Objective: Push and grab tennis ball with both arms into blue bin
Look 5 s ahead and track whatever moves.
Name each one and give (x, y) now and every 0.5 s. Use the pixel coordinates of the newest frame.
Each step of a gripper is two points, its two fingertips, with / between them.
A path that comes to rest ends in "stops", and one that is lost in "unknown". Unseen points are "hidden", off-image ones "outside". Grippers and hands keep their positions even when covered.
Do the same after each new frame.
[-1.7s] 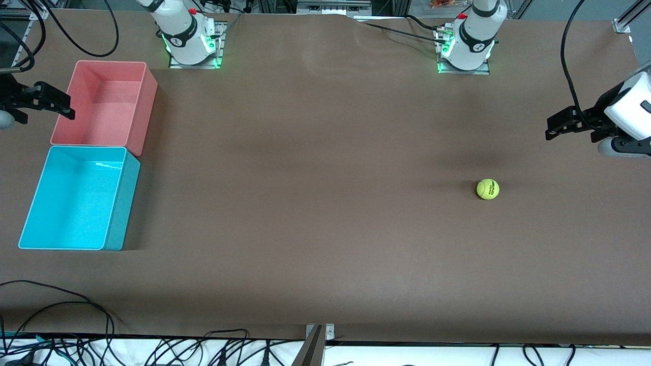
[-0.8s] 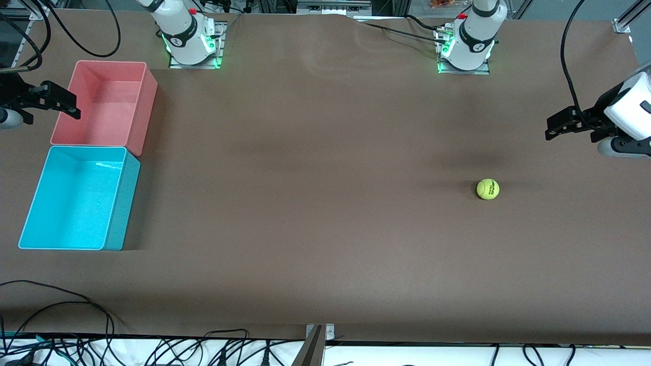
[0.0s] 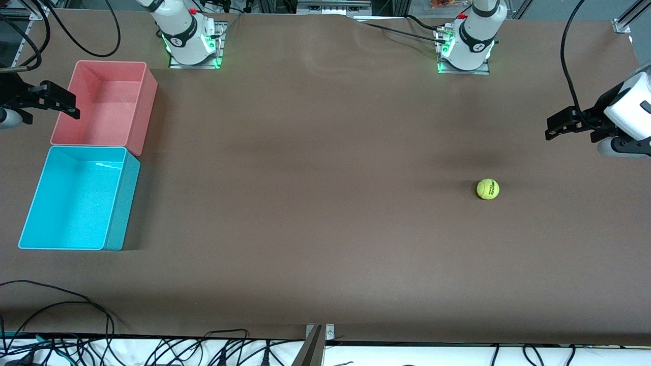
yellow tennis ball: (488, 189) (488, 189) (488, 189) (488, 189) (488, 189) (488, 189) (488, 189) (488, 189) (488, 189) (488, 189) (450, 188)
robot's left gripper: (549, 135)/(590, 138) (549, 135)/(590, 138) (546, 138)/(587, 140) (537, 155)/(559, 152) (543, 166)/(543, 166) (537, 188)/(537, 188) (515, 187)/(515, 186) (506, 192)/(506, 192) (514, 191)/(514, 191) (538, 187)/(538, 187) (480, 187)/(480, 186)

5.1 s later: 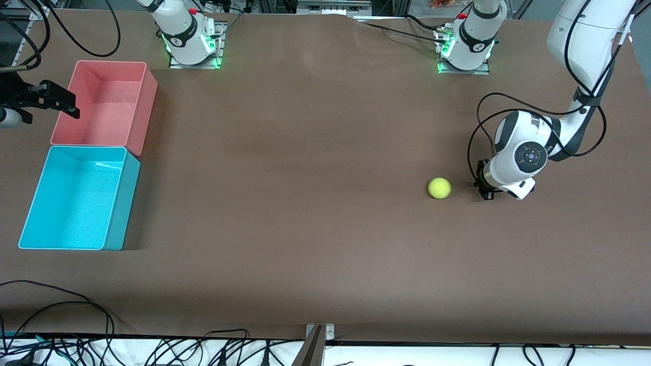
yellow tennis ball: (439, 188) (353, 185) (279, 182) (213, 181) (159, 181) (148, 182) hidden hidden hidden hidden hidden
robot's left gripper: (476, 185)/(476, 185) (489, 188)/(489, 188) (522, 193)/(522, 193) (541, 199)/(541, 198) (562, 188)/(562, 188) (572, 169)/(581, 168) (561, 170)/(598, 164) (560, 171)/(600, 165) (561, 170)/(602, 165) (566, 162)/(607, 157) (577, 153)/(617, 147)
robot's right gripper: (33, 119)/(76, 114) (33, 119)/(77, 114) (37, 119)/(81, 114) (52, 126)/(93, 121) (92, 140)/(127, 133) (115, 158)/(148, 152) (130, 174)/(160, 167) (134, 182)/(163, 174) (137, 186)/(165, 177) (138, 186)/(165, 176) (143, 185)/(162, 177)

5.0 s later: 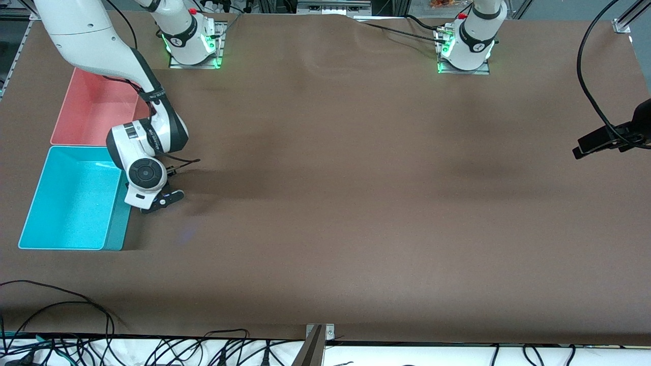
yellow tennis ball: hidden hidden (130, 171) (118, 169) (102, 167) (99, 167) (105, 168) (111, 170) stops
robot's left gripper: (577, 153)/(617, 147) (566, 143)/(608, 137) (564, 136)/(605, 131) stops
robot's right gripper: (143, 185)/(162, 177) (141, 183)/(160, 176) (123, 180)/(145, 175) (82, 175)/(105, 170) (84, 174)/(103, 170) (97, 171)/(114, 167) (88, 173)/(114, 168) (54, 175)/(84, 169) (40, 159)/(77, 152) (49, 146)/(89, 142) (51, 143)/(92, 139)

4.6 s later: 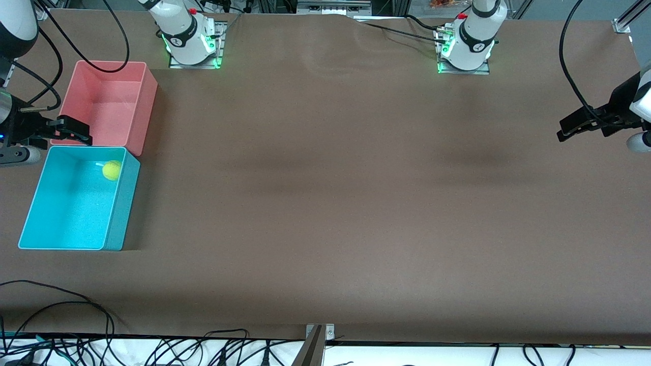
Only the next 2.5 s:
robot's right gripper: (48, 146)/(89, 141) (48, 141)/(90, 138) (52, 117)/(93, 115) (65, 113)/(102, 112) (58, 116)/(98, 115) (61, 117)/(101, 116)

